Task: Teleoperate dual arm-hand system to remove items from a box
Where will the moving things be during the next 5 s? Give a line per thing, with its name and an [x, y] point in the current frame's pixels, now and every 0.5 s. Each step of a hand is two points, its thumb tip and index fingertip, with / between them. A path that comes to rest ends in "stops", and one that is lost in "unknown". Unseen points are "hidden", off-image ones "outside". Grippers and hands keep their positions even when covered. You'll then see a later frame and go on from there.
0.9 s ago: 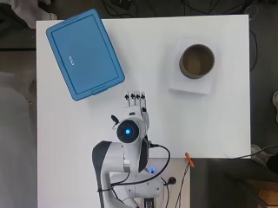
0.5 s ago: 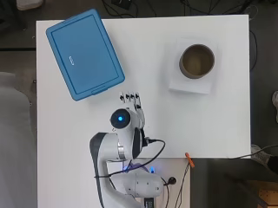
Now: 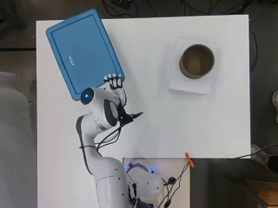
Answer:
blue plastic lid: [85, 55] [85, 55] [85, 55] [84, 52] [83, 50] [76, 44] [65, 35] [47, 17] [64, 25] stops
five-fingered robot hand: [101, 95]/[106, 77] [103, 90]/[106, 69] [104, 88]/[105, 79] [101, 85]/[100, 75] [97, 81]/[95, 71] [86, 72]/[80, 63] [68, 59]/[59, 52] [38, 53]/[32, 45] [25, 66]/[18, 58] [74, 58]/[76, 43] [80, 59]/[82, 49]

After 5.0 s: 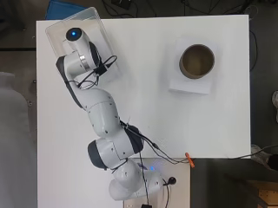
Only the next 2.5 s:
red snack packet: hidden hidden [176, 56] [197, 65] [196, 65] [195, 65]
five-fingered robot hand: [80, 59]/[82, 49] [77, 52]/[77, 40] [174, 62]/[180, 46] [191, 70]/[198, 51] [142, 81]/[154, 53] [103, 90]/[119, 55]

